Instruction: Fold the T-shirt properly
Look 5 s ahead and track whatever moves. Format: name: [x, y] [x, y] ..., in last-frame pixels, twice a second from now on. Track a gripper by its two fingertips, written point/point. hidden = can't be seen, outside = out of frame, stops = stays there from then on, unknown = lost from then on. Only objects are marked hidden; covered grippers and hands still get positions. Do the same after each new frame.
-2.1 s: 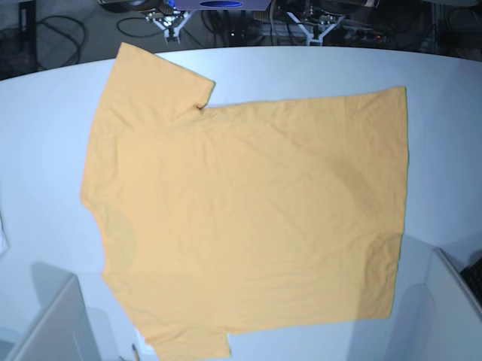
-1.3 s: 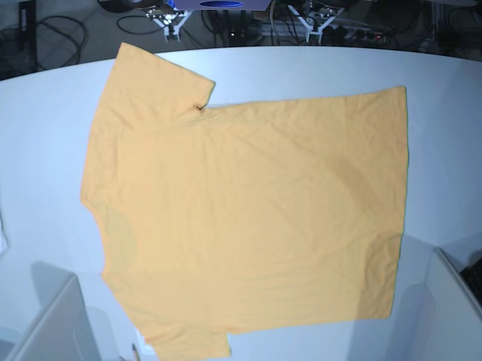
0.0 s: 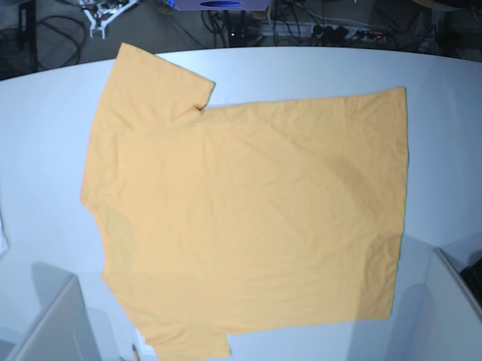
robot's left gripper: outside [384, 15]/[383, 15] [395, 43]/[395, 43] [402, 54]/[391, 57] [432, 65]/[397, 74] [432, 77]/[404, 89] [447, 79]/[421, 93] [420, 75]/[397, 90] [401, 88]/[380, 103] [385, 102]/[380, 107] [386, 101]/[385, 101]
robot's right gripper: [115, 13]/[115, 13] [37, 50]/[37, 50] [61, 107]/[61, 107] [92, 115]/[73, 111] [100, 113]/[85, 106] [121, 116]/[106, 110] [115, 110]/[108, 107] [113, 104]/[113, 104] stops

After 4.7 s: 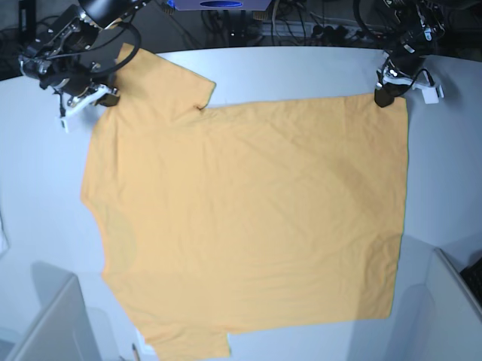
yellow T-shirt: [236, 209] [235, 203] [235, 198] [235, 197] [237, 207] [238, 214] [239, 217] [240, 221] [240, 225] stops
robot's left gripper: [380, 102]/[380, 103] [388, 97]/[388, 98] [392, 98]/[392, 98] [393, 122]/[393, 122] [397, 140]/[397, 140] [396, 152]/[396, 152] [393, 167]/[392, 167] [394, 175]/[393, 175] [390, 185]/[389, 186] [390, 196]/[389, 196] [393, 187]/[381, 194]
robot's right gripper: [112, 103]/[112, 103] [111, 101]/[110, 100] [94, 89]/[94, 89] [97, 128]/[97, 128] [100, 161]/[100, 161] [119, 186]/[119, 186] [116, 207]/[116, 207] [113, 208]/[112, 207] [121, 219]/[121, 218] [121, 219]/[121, 219] [108, 228]/[97, 221]

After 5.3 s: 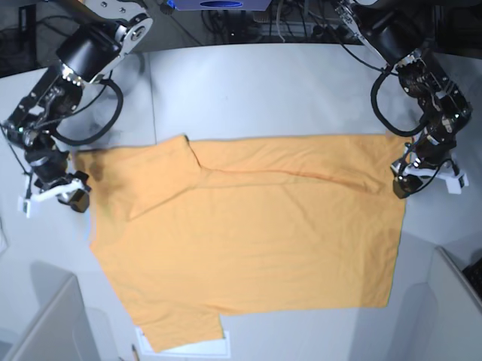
yellow T-shirt: [240, 226] [240, 226] [240, 226] [240, 225] [242, 220] [240, 184] [239, 163] [239, 159] stops
robot's left gripper: [421, 179]/[400, 196] [415, 133]/[404, 149] [408, 139]/[399, 156] [405, 145]/[397, 162] [404, 134]/[404, 134] [413, 99]/[413, 100] [413, 83]/[413, 83] [424, 85]/[416, 92] [458, 124]/[437, 137] [405, 173]/[390, 177] [410, 160]/[396, 165]
robot's right gripper: [78, 213]/[67, 206] [75, 160]/[69, 149] [90, 166]/[86, 154] [90, 170]/[86, 159] [81, 153]/[81, 153] [76, 104]/[75, 103] [74, 86]/[74, 85] [78, 85]/[76, 79] [32, 139]/[27, 128] [64, 236]/[54, 228] [102, 257]/[87, 247]

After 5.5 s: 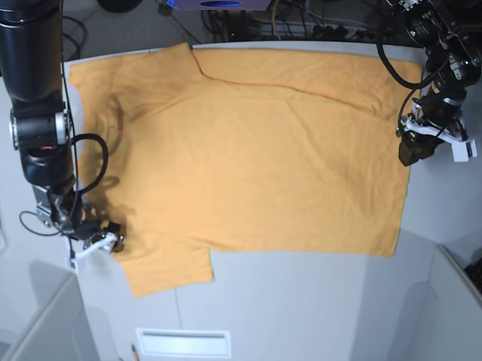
yellow T-shirt: [239, 156] [239, 156] [239, 156] [239, 156] [239, 156] [239, 156] [239, 154] [240, 149] [241, 145] [242, 136] [243, 127]
robot's left gripper: [417, 158]/[403, 163] [424, 171]/[409, 177] [415, 227]/[395, 236] [403, 249]/[381, 258] [405, 242]/[383, 251] [388, 245]/[387, 245] [387, 238]/[386, 238] [394, 235]/[393, 235] [418, 213]/[417, 213] [425, 210]/[424, 210] [421, 194]/[420, 194]
robot's right gripper: [117, 251]/[101, 245] [113, 245]/[112, 245] [111, 243]/[111, 243] [111, 242]/[111, 242] [111, 242]/[111, 242] [111, 241]/[111, 241] [110, 242]/[109, 241] [102, 251]/[101, 251] [108, 237]/[108, 237] [93, 226]/[93, 226] [79, 203]/[79, 203]

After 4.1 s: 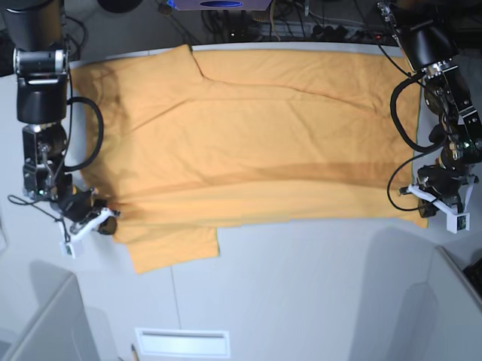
yellow T-shirt: [241, 144] [242, 135] [243, 126] [243, 118] [241, 113] [240, 112] [239, 110] [239, 109] [239, 109] [241, 125] [244, 158]
robot's left gripper: [421, 215]/[420, 215] [422, 206]/[421, 206] [421, 193]/[419, 193] [417, 171]/[416, 171] [412, 150]/[411, 150] [409, 131]/[408, 131] [407, 125]/[405, 125] [417, 125]/[396, 124] [391, 132]/[391, 132] [397, 144]/[397, 144] [399, 184]/[399, 184]
robot's right gripper: [110, 237]/[110, 237] [90, 224]/[90, 224] [77, 198]/[77, 198] [67, 168]/[67, 168] [71, 144]/[71, 144] [72, 137]/[71, 137] [75, 121]/[74, 121] [82, 117]/[68, 115] [93, 132]/[93, 132] [100, 154]/[100, 154] [104, 196]/[104, 196]

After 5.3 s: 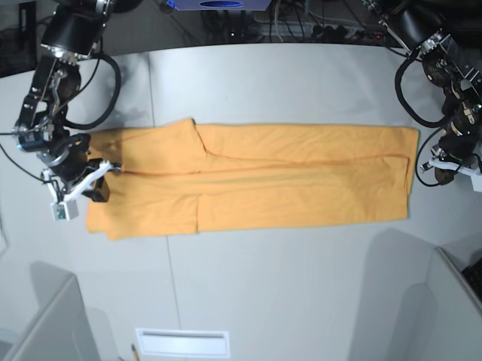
yellow T-shirt: [246, 178] [246, 178] [246, 178] [246, 178] [259, 178] [263, 179] [242, 180] [238, 179] [235, 179] stops
robot's left gripper: [439, 183]/[439, 183] [449, 156]/[421, 172] [421, 174]/[395, 189] [403, 178]/[397, 181] [430, 180]/[429, 181] [390, 192]/[387, 193] [310, 191]/[307, 191] [280, 195]/[277, 195] [270, 193]/[267, 193] [268, 197]/[265, 197] [258, 192]/[256, 192]
robot's right gripper: [102, 205]/[102, 205] [107, 184]/[107, 184] [111, 181]/[111, 181] [109, 182]/[109, 182] [109, 181]/[109, 181] [109, 181]/[109, 181] [110, 181]/[110, 181] [110, 177]/[110, 177] [114, 173]/[114, 173] stops

